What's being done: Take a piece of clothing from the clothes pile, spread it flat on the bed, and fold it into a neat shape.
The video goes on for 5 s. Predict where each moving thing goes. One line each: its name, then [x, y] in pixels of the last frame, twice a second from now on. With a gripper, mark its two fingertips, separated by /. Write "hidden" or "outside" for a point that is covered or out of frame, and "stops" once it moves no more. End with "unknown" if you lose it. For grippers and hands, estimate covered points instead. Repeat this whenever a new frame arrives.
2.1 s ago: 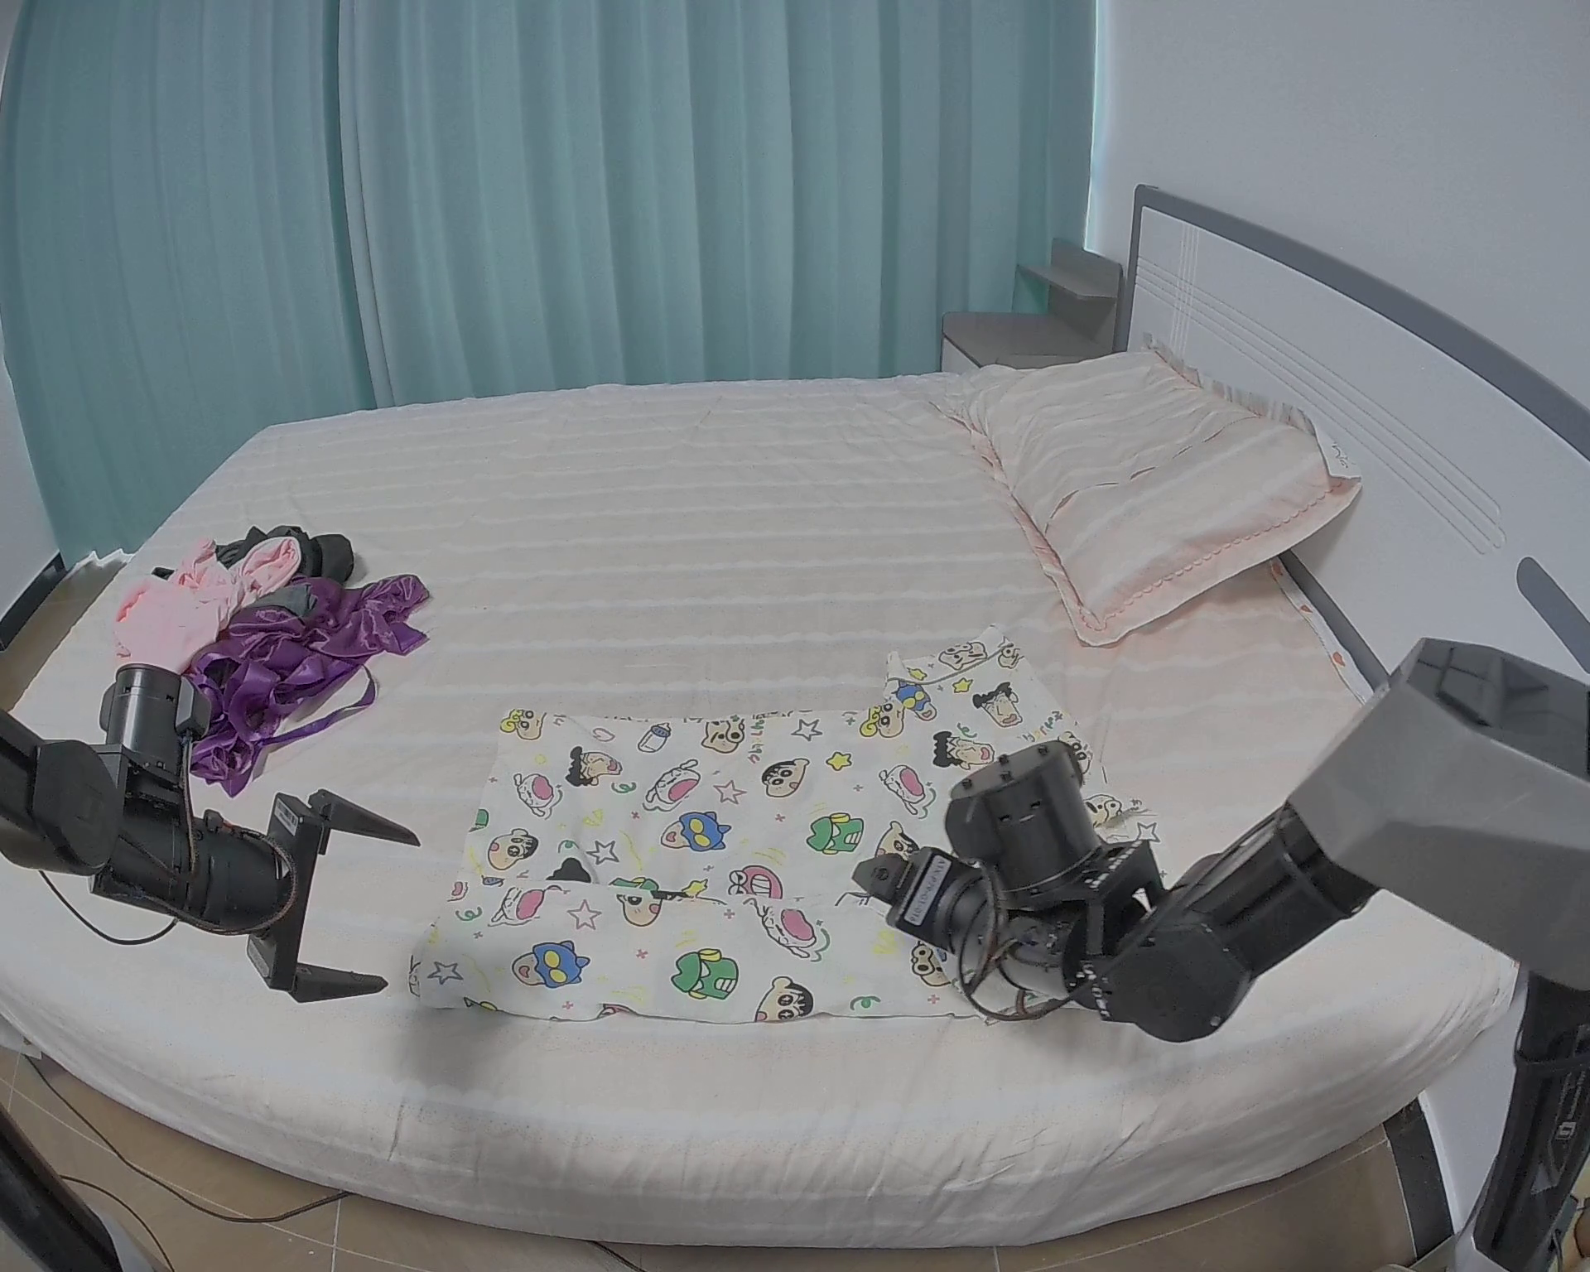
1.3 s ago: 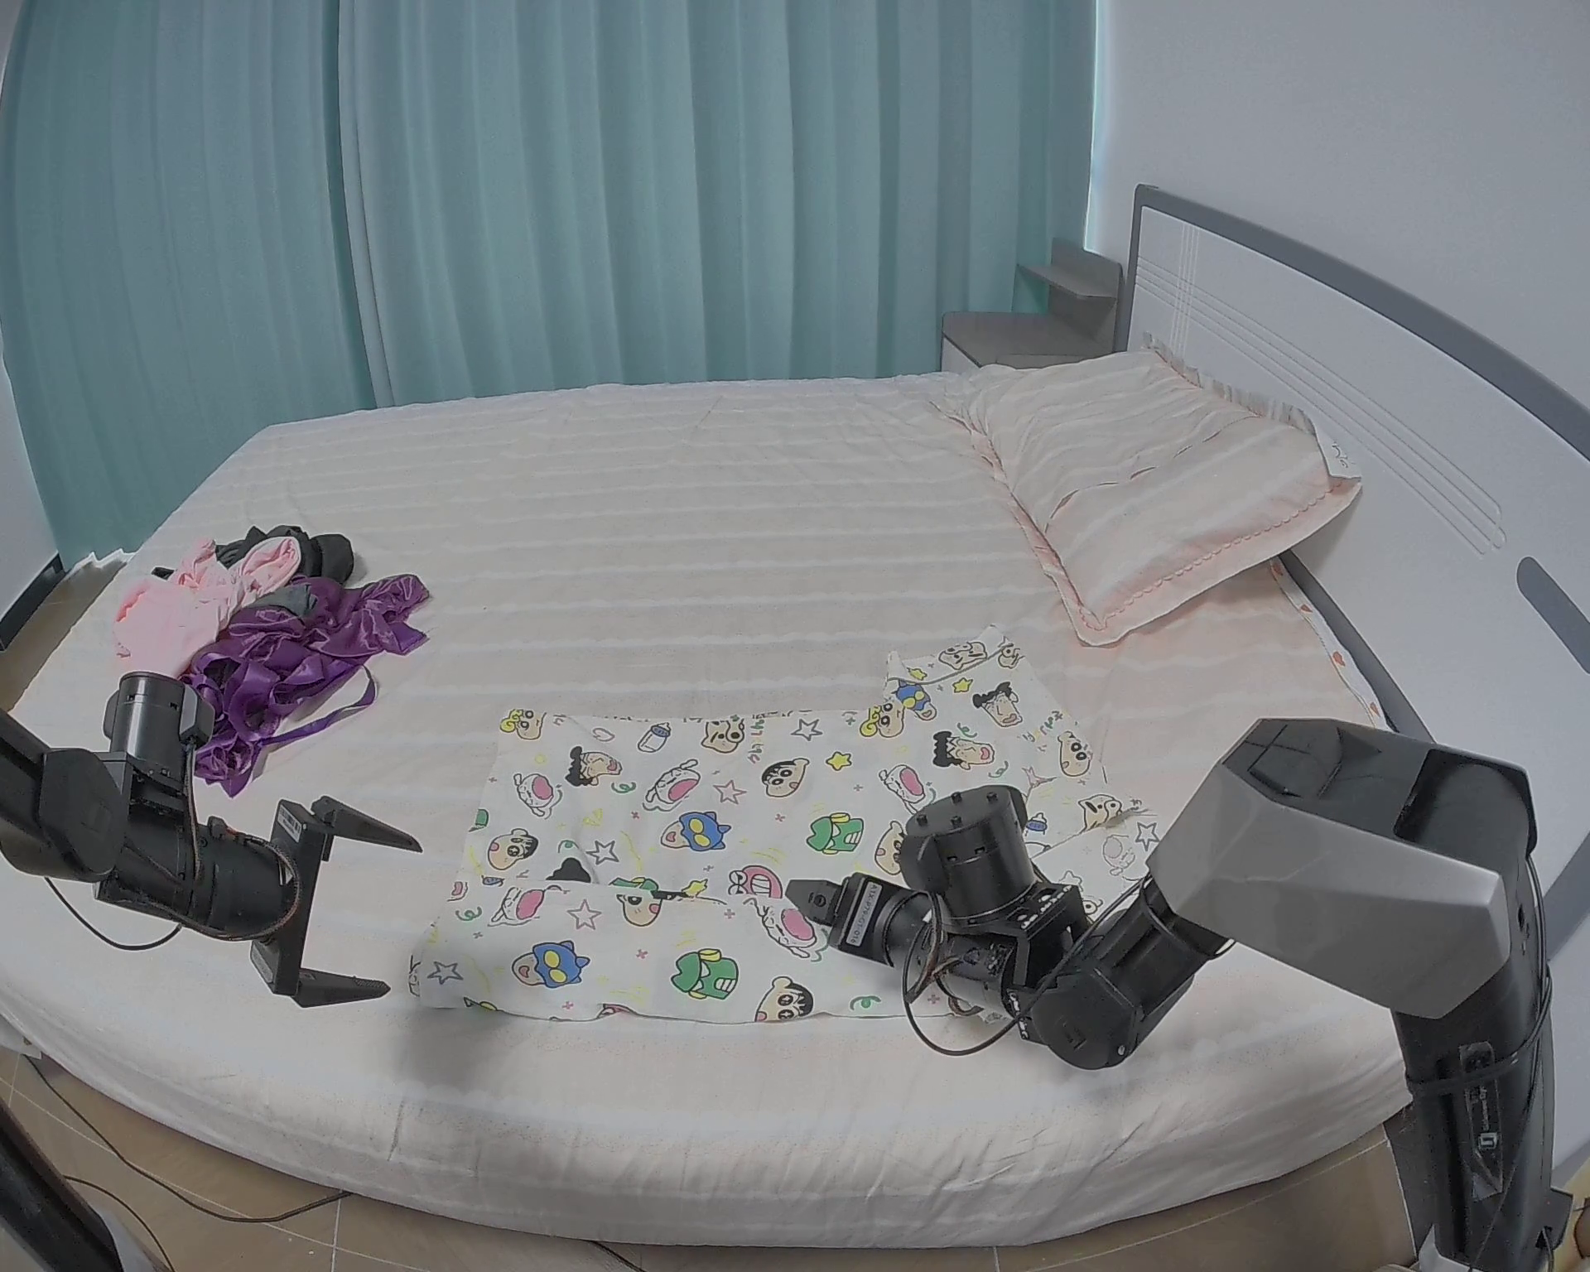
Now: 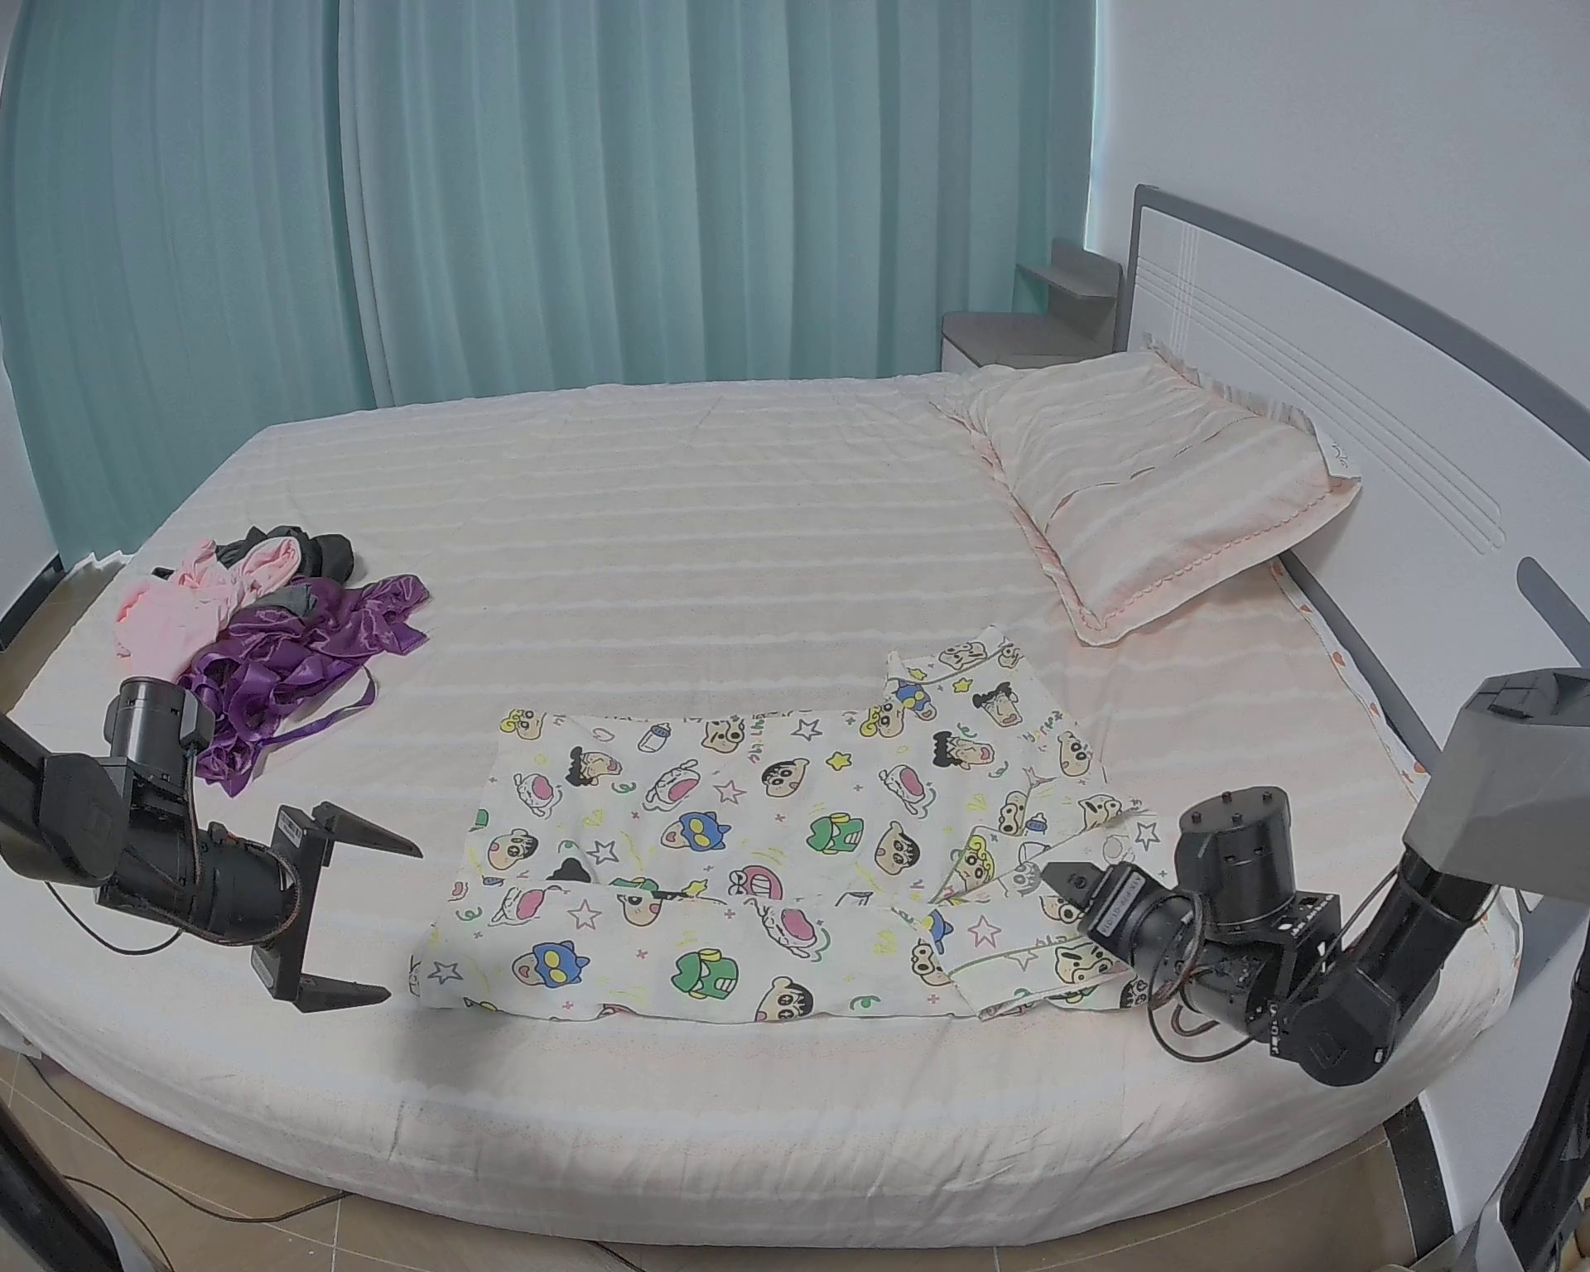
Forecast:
white cartoon-print pajama top: [798, 857] [798, 857] [798, 857] [798, 858] [800, 860] [800, 860] [800, 860] [800, 860] [800, 863] [800, 883] [799, 917]
robot's right gripper: [1051, 873]/[1137, 936] [1098, 899]/[1171, 973] [1109, 926]/[1137, 954] [1128, 956]/[1132, 960] [1118, 968]/[1135, 982] [1067, 900]/[1146, 968] [1029, 902]/[1100, 969] [1054, 872]/[1122, 944] [1076, 855]/[1142, 929] stops

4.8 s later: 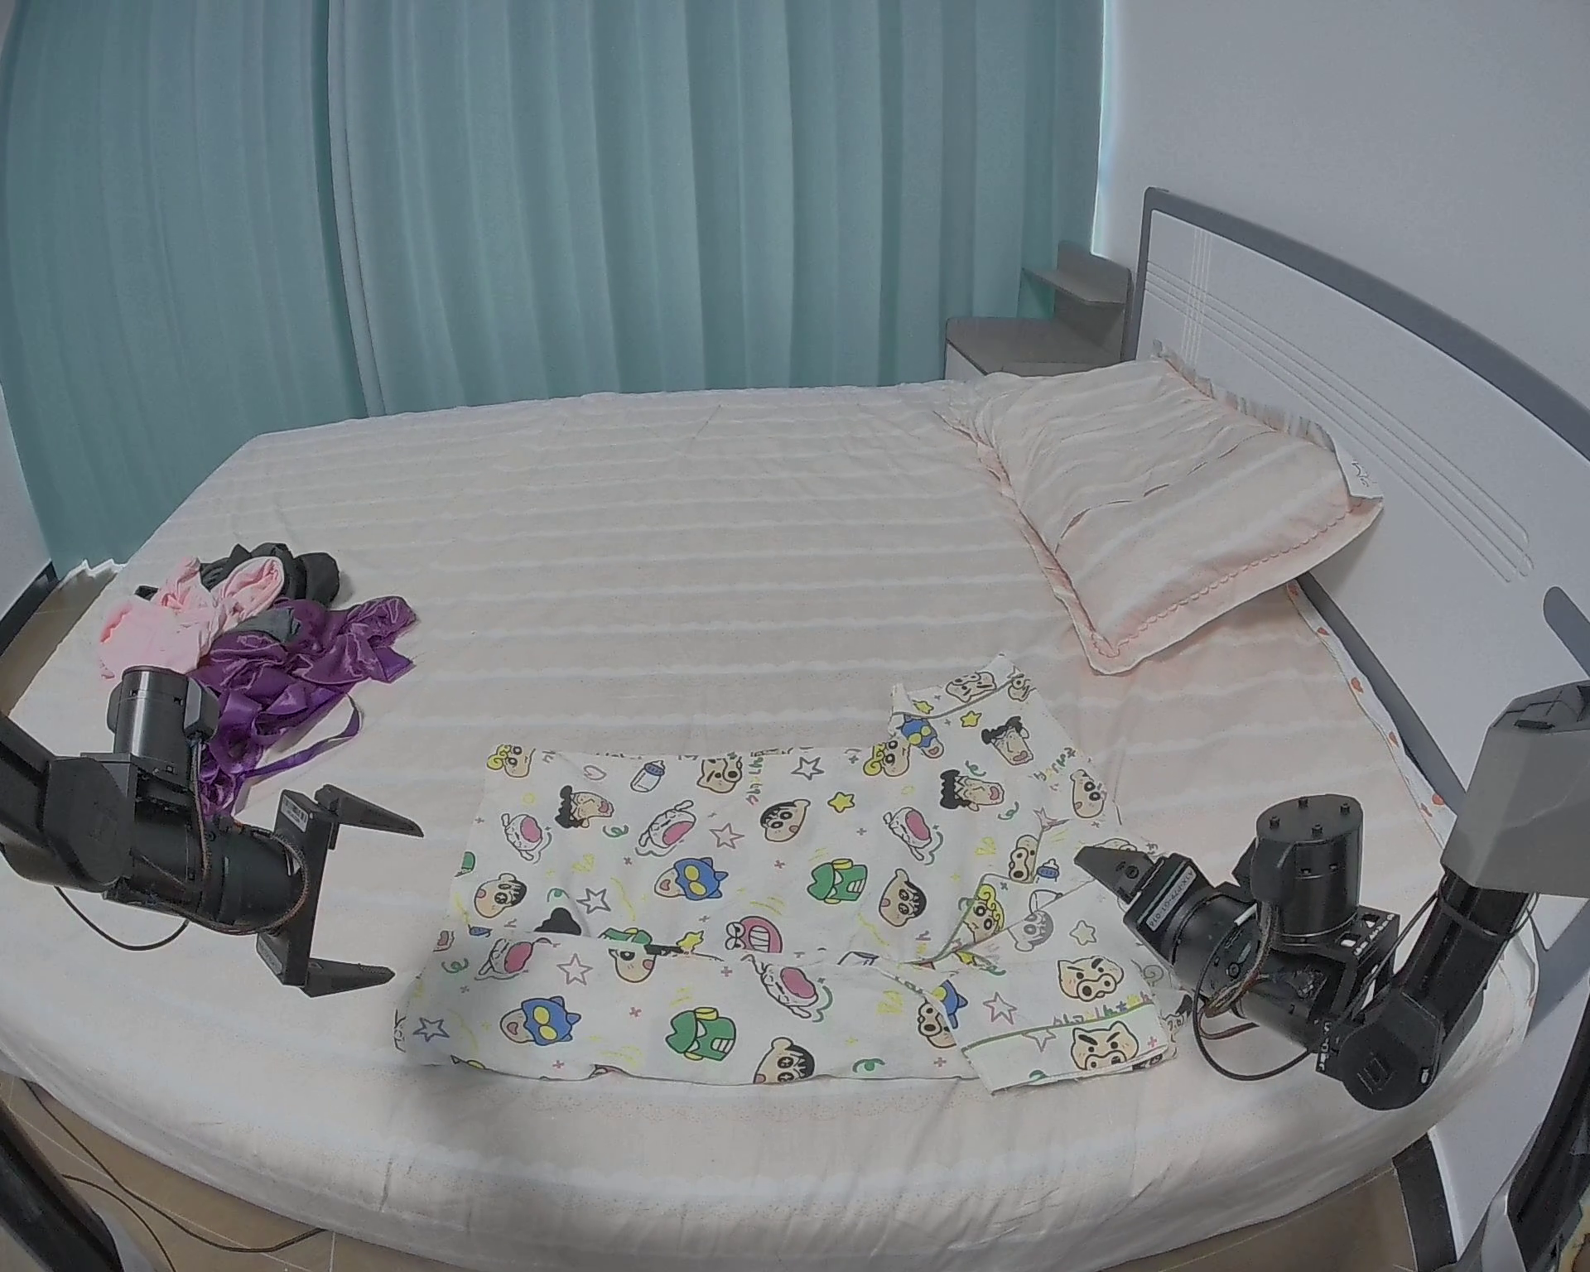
white cartoon-print pajama top: [800, 907] [798, 933] [814, 944] [847, 948] [883, 954] [897, 957] stops
robot's left gripper: [391, 968]/[419, 835] [394, 966]/[418, 832] [397, 965]/[419, 829] [384, 985]/[419, 860] [374, 1034]/[454, 983] [436, 1043]/[533, 1026] [472, 1088]/[570, 1073] [495, 1067]/[588, 1042] [523, 1078]/[528, 1077] [504, 1092]/[509, 1091] [454, 1082]/[552, 1055]
robot's right gripper: [1085, 857]/[1151, 930] [1086, 860]/[1152, 933] [1086, 863]/[1153, 935] [1088, 873]/[1159, 941] [1065, 938]/[1148, 982] [1023, 1026]/[1121, 1048] [1025, 1035]/[1123, 1058] [1025, 1035]/[1122, 1057] stops

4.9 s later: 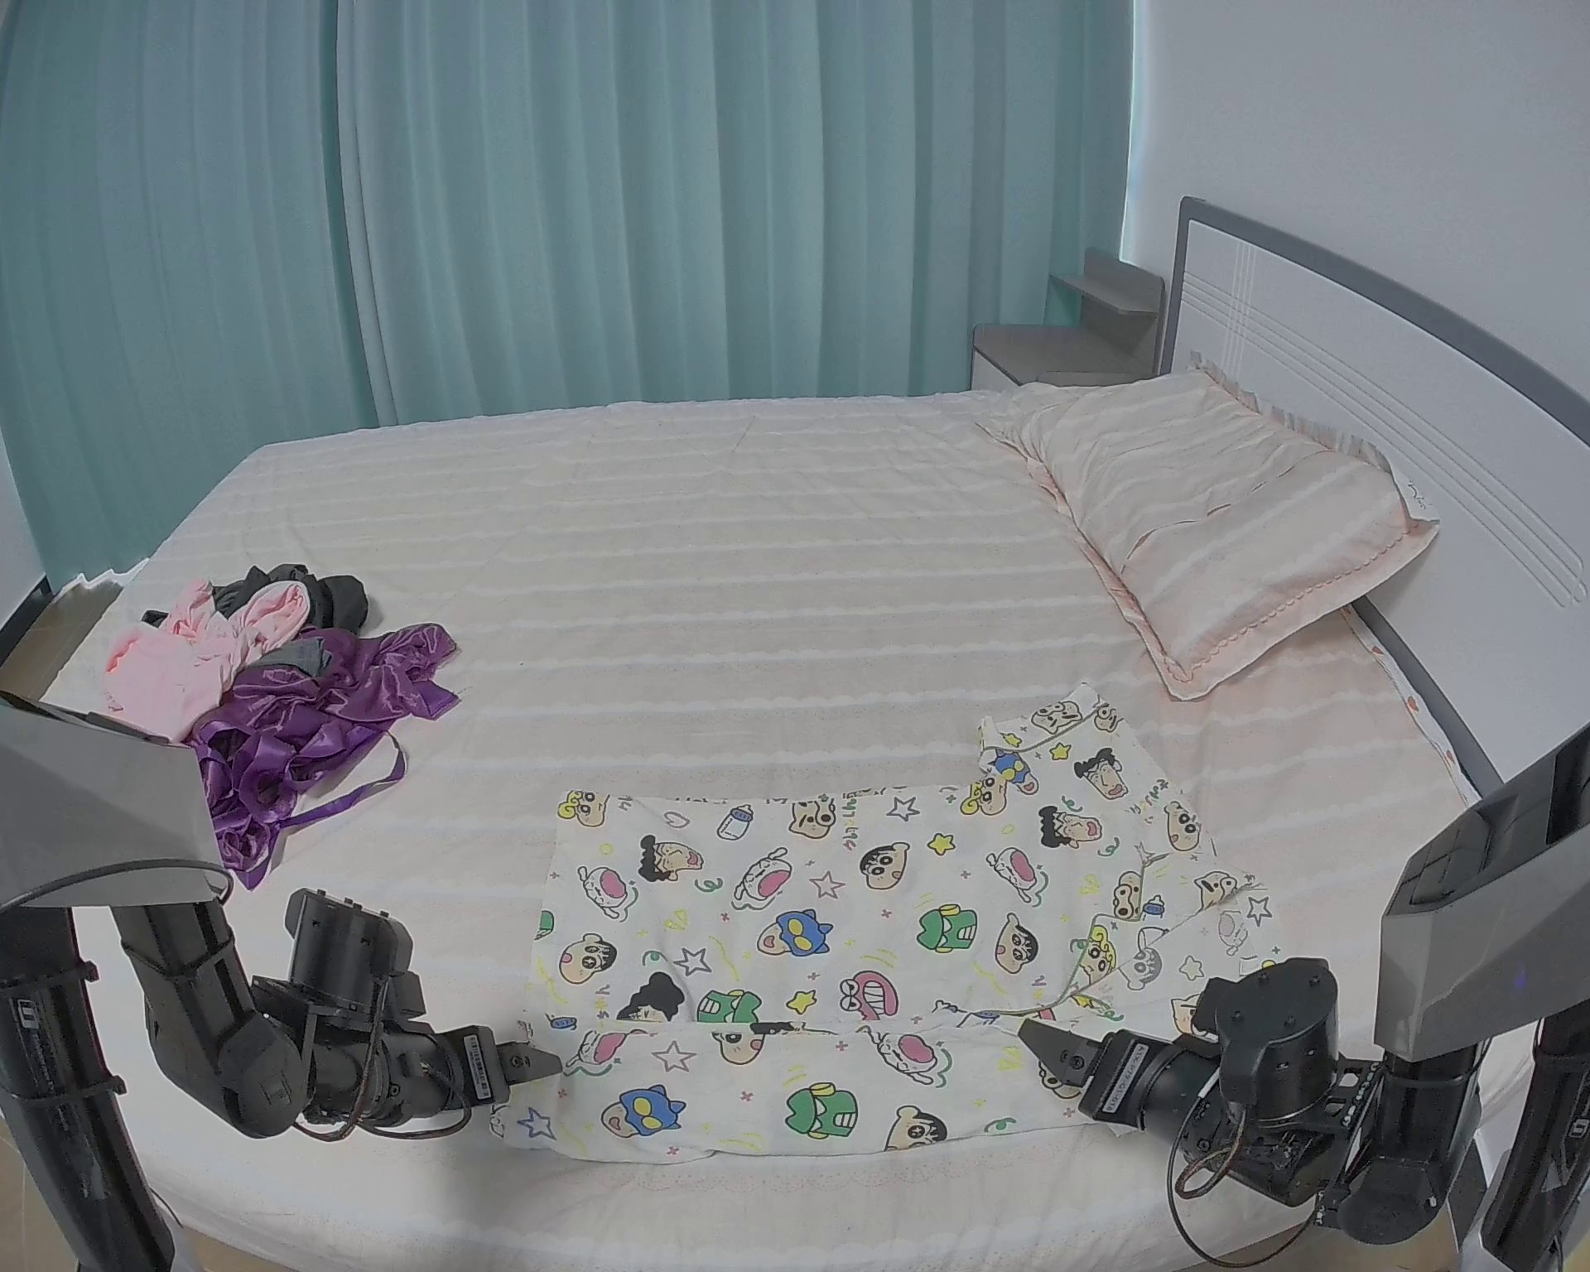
white cartoon-print pajama top: [894, 962] [894, 962] [885, 962] [858, 962] [766, 963] [752, 969] stops
robot's left gripper: [462, 1085]/[556, 1065] [414, 1060]/[499, 1014] [425, 1082]/[490, 1010] [435, 1083]/[501, 1011] [423, 1065]/[487, 990] [376, 889]/[439, 802] [340, 802]/[402, 722] [375, 825]/[433, 755] [409, 848]/[470, 786] [441, 840]/[474, 810] [446, 829]/[448, 826]
robot's right gripper: [1031, 1024]/[1127, 1049] [1032, 1023]/[1127, 1050] [1036, 1017]/[1130, 1046] [1037, 1014]/[1131, 1043] [1044, 1007]/[1137, 1037] [1068, 972]/[1158, 1006] [1083, 927]/[1170, 964] [1110, 851]/[1192, 896] [1123, 806]/[1202, 858] [1094, 740]/[1173, 790] [1012, 722]/[1093, 757]

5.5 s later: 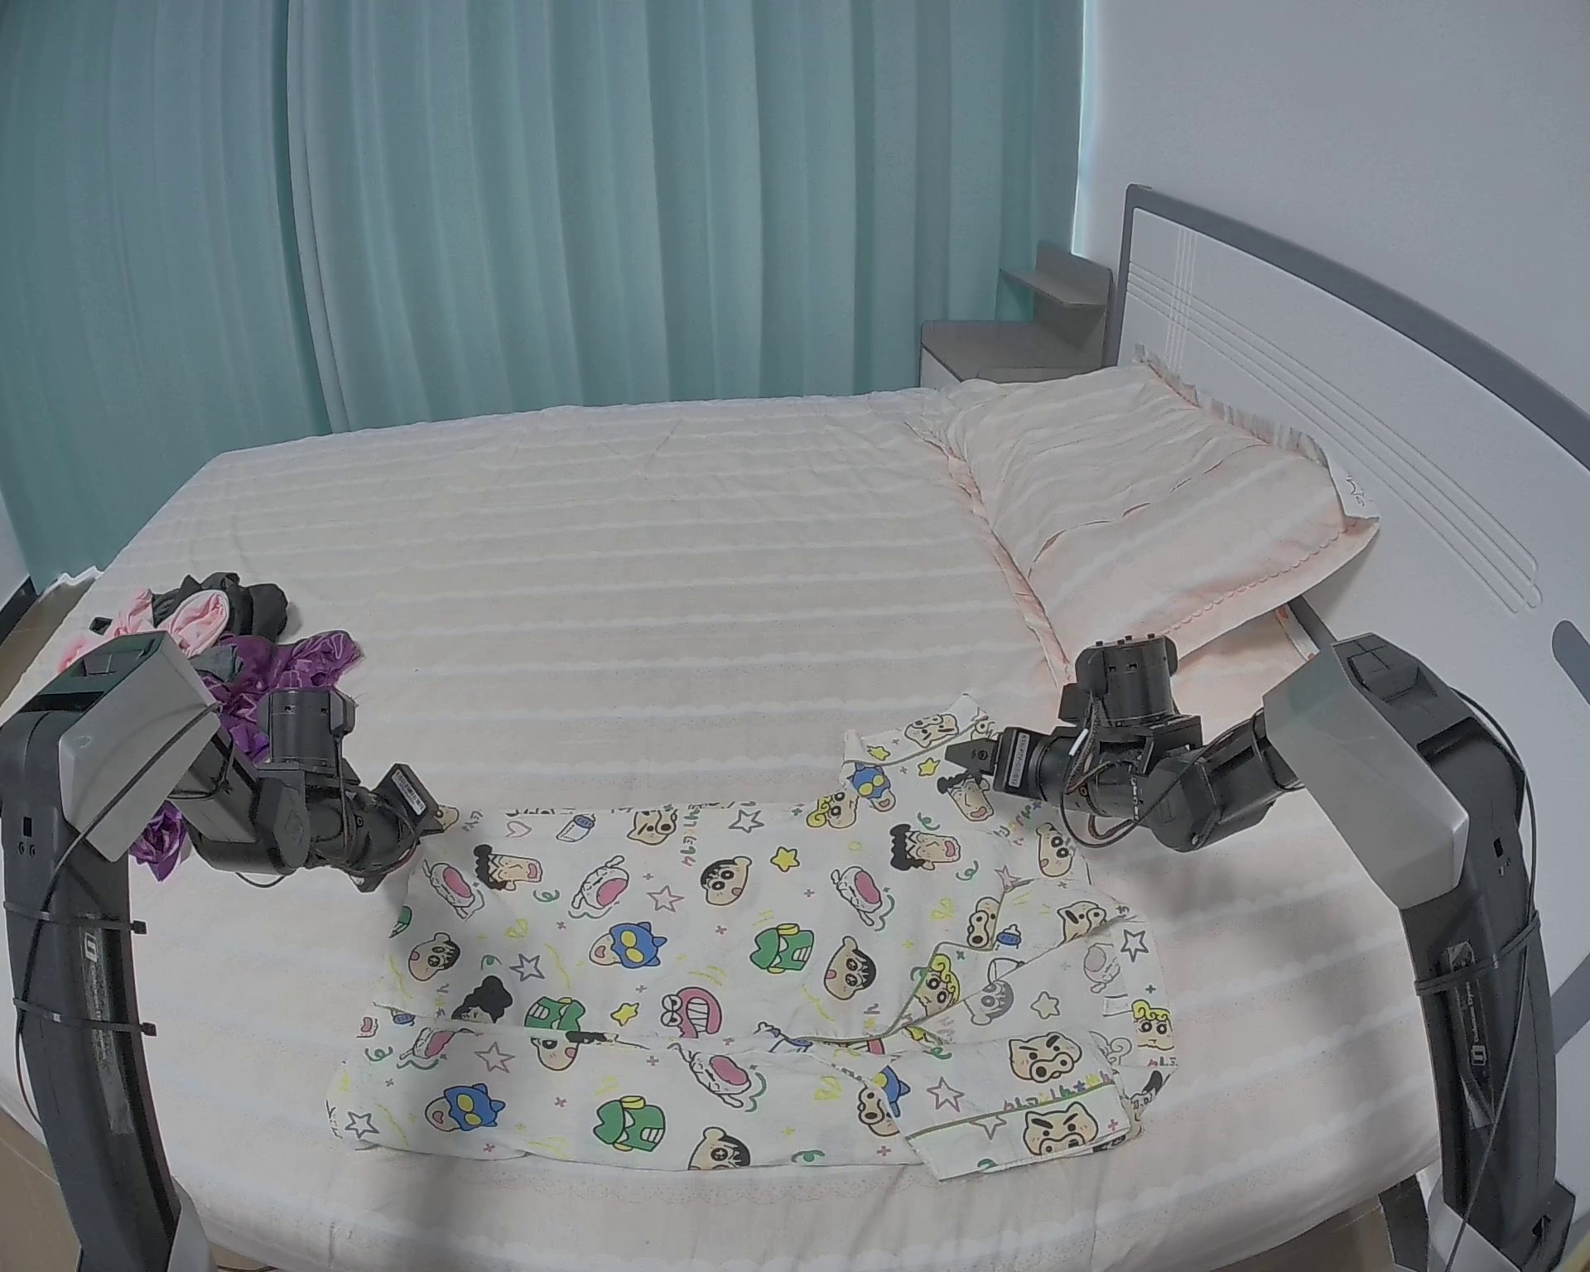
white cartoon-print pajama top: [750, 974] [750, 974] [750, 974] [750, 971] [750, 969] [751, 985] [752, 1002] [753, 1019] stops
robot's left gripper: [435, 830]/[438, 827] [436, 829]/[439, 826] [436, 825]/[438, 822] [425, 805]/[428, 802] [418, 788]/[421, 785] [409, 795]/[411, 792] [395, 835]/[398, 832] [392, 888]/[395, 886] [392, 949]/[396, 946] [398, 960]/[401, 958] [395, 961]/[399, 959]
robot's right gripper: [954, 753]/[1035, 773] [912, 774]/[994, 787] [980, 775]/[983, 776] [1008, 736]/[1011, 738] [1012, 745]/[1015, 746] [1033, 767]/[1035, 768] [1062, 809]/[1065, 810] [1086, 895]/[1088, 895] [1110, 958]/[1112, 958] [1054, 947]/[1118, 969] [1015, 906]/[1082, 943]

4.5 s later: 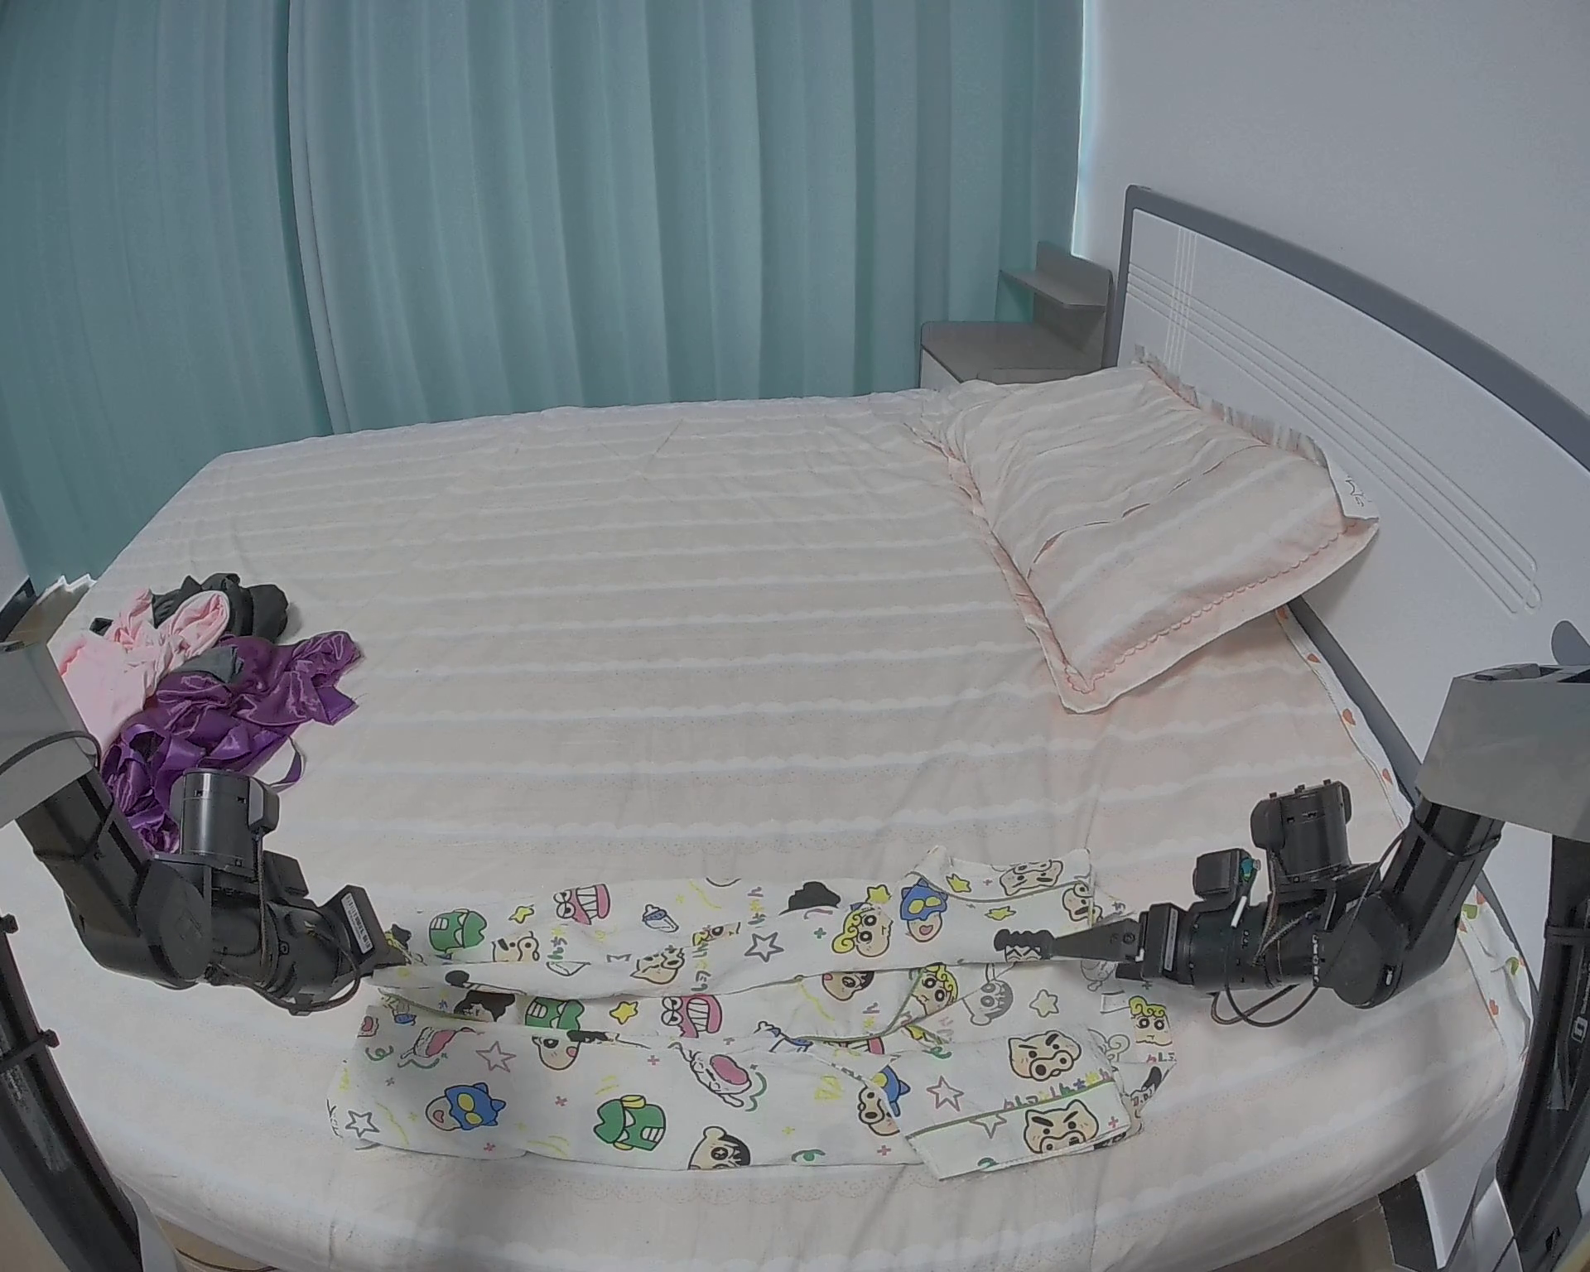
robot's left gripper: [398, 960]/[401, 958] [395, 961]/[399, 959] [391, 952]/[394, 950] [380, 898]/[383, 895] [361, 820]/[364, 817] [371, 810]/[374, 807] [377, 895]/[380, 893] [392, 971]/[396, 970] [391, 1000]/[410, 995] [299, 972]/[364, 919] [255, 986]/[297, 912]
robot's right gripper: [1054, 947]/[1118, 969] [1015, 906]/[1082, 943] [1057, 935]/[1059, 937] [1074, 926]/[1076, 927] [1076, 924]/[1078, 925] [1072, 906]/[1074, 908] [1084, 931]/[1086, 933] [1083, 958]/[1086, 959] [1084, 963]/[1087, 965] [1084, 972]/[1087, 973] [1105, 1006]/[1108, 1007]

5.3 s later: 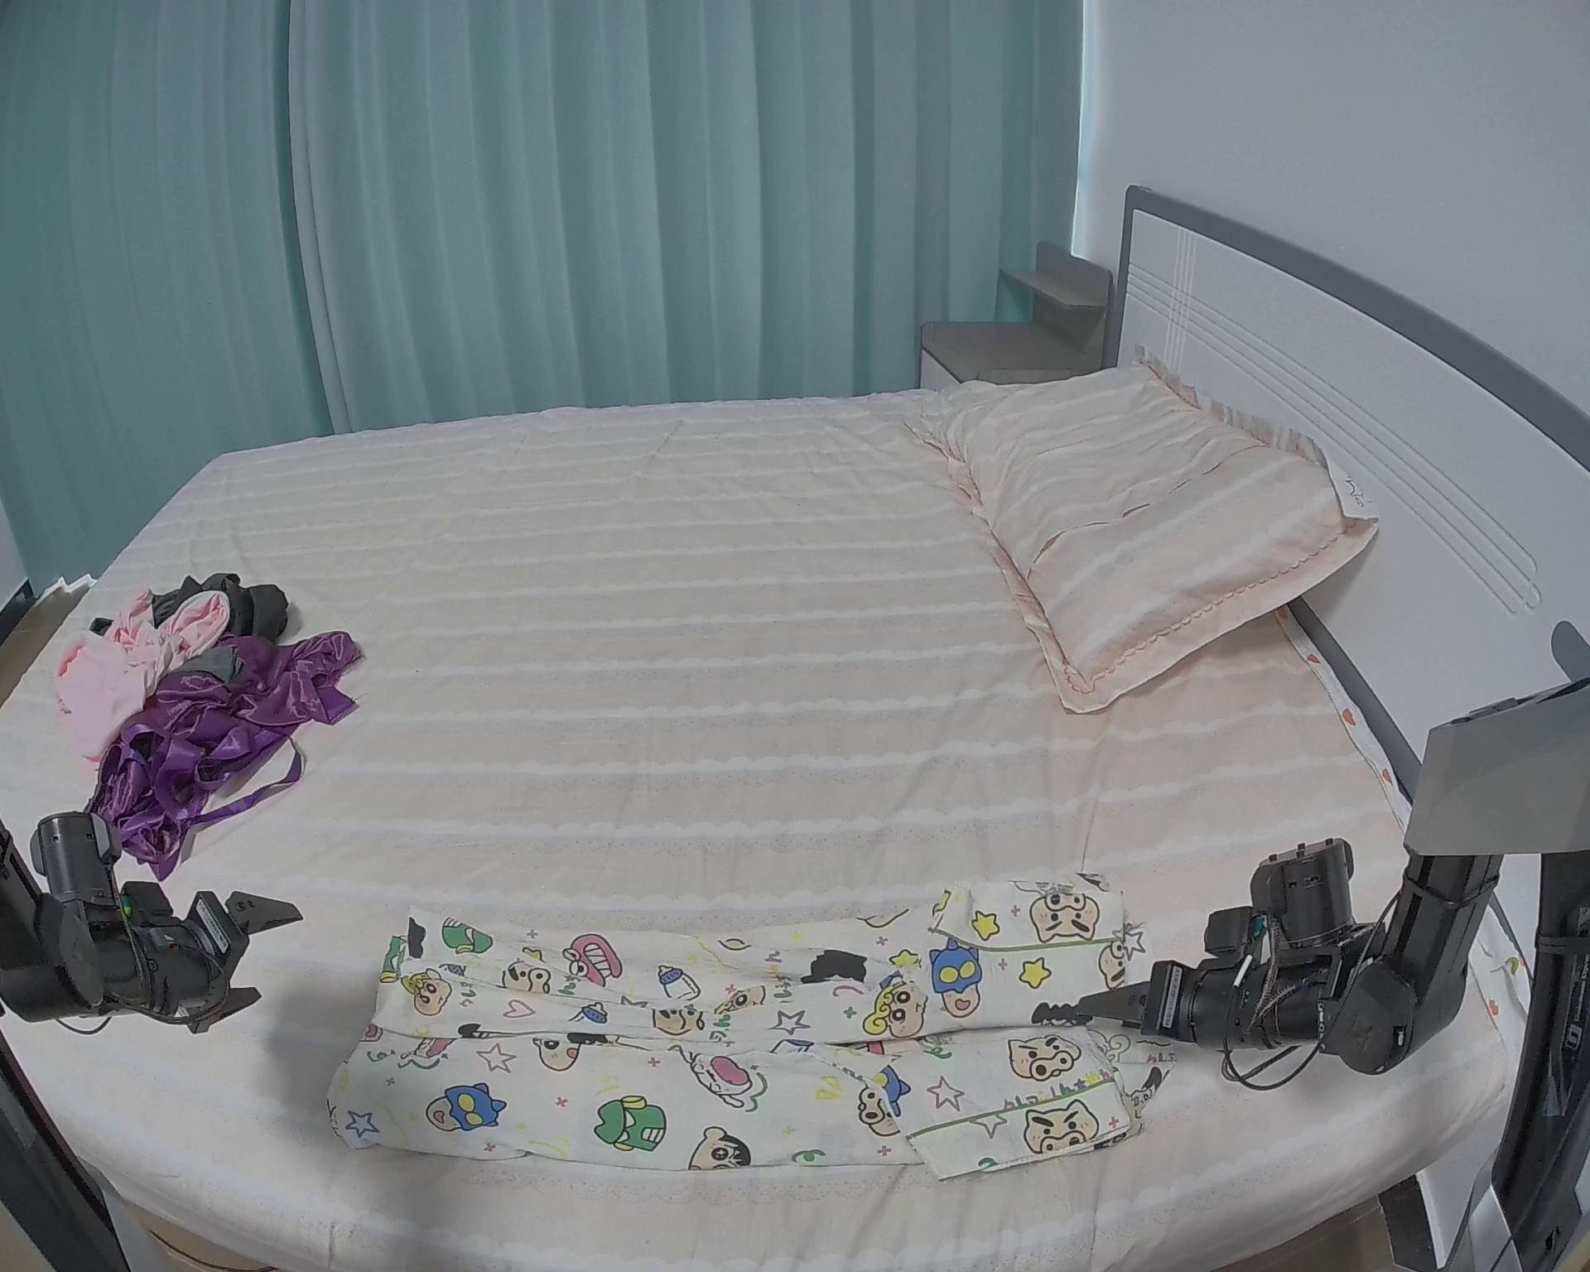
white cartoon-print pajama top: [758, 1036] [760, 1033] [760, 1033] [761, 1029] [762, 1016] [763, 1004] [780, 997] [822, 996] [900, 1001] [932, 1004] [932, 1004]
robot's left gripper: [258, 991]/[298, 916] [258, 994]/[297, 918] [258, 999]/[295, 923] [260, 1007]/[297, 930] [280, 1022]/[322, 948] [305, 1044]/[350, 972] [314, 1048]/[361, 975] [312, 1046]/[358, 973] [347, 1046]/[403, 981] [499, 944]/[584, 889] [585, 936]/[683, 914]
robot's right gripper: [1083, 1004]/[1125, 1017] [1090, 909]/[1163, 937] [983, 855]/[1059, 898] [991, 903]/[1069, 944] [1054, 858]/[1127, 920] [1097, 874]/[1164, 945] [1099, 887]/[1167, 956] [1099, 887]/[1167, 956] [1100, 891]/[1170, 957] [1093, 890]/[1164, 954] [1088, 905]/[1159, 964]

